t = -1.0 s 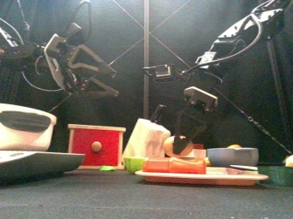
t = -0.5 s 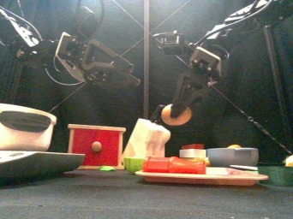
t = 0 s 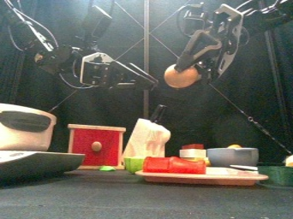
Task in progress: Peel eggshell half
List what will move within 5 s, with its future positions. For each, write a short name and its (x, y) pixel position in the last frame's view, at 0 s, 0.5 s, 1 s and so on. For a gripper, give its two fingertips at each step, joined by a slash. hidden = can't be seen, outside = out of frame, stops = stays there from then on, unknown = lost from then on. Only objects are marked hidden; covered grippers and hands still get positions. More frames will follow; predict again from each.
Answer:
toy egg with tan shell: (182, 76) (181, 76) (181, 83) (182, 84) (181, 84) (182, 87) (183, 89) (186, 82) (189, 75) (191, 71) (191, 71)
tan eggshell half: (173, 76) (173, 76) (173, 83) (174, 84) (174, 85) (174, 87) (175, 90) (178, 82) (181, 75) (182, 71) (183, 71)
left gripper: (158, 82)/(154, 87) (172, 72)/(169, 81) (179, 73)/(177, 87) (178, 75)/(179, 86) (177, 75)/(178, 87) (176, 78)/(177, 89) (176, 80)/(176, 91) (180, 74)/(179, 86) (183, 67)/(182, 82) (187, 62)/(186, 78) (190, 62)/(192, 75)
right gripper: (177, 69)/(191, 79) (176, 69)/(191, 79) (175, 76)/(190, 85) (175, 77)/(190, 86) (174, 77)/(190, 86) (176, 80)/(191, 89) (178, 83)/(192, 91) (181, 74)/(195, 84) (185, 66)/(198, 78) (187, 61)/(200, 75) (187, 61)/(201, 75)

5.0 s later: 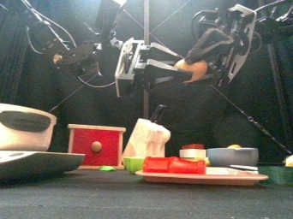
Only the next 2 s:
toy egg with tan shell: (191, 71) (190, 72) (188, 74) (191, 80) (194, 83)
tan eggshell half: (183, 71) (181, 73) (179, 74) (174, 80) (171, 85)
left gripper: (190, 62)/(192, 75) (187, 63)/(190, 77) (184, 64)/(187, 79) (179, 70)/(183, 85) (175, 75)/(179, 90)
right gripper: (187, 61)/(201, 75) (185, 63)/(199, 77) (185, 64)/(198, 79) (191, 72)/(202, 84) (194, 75)/(205, 87)

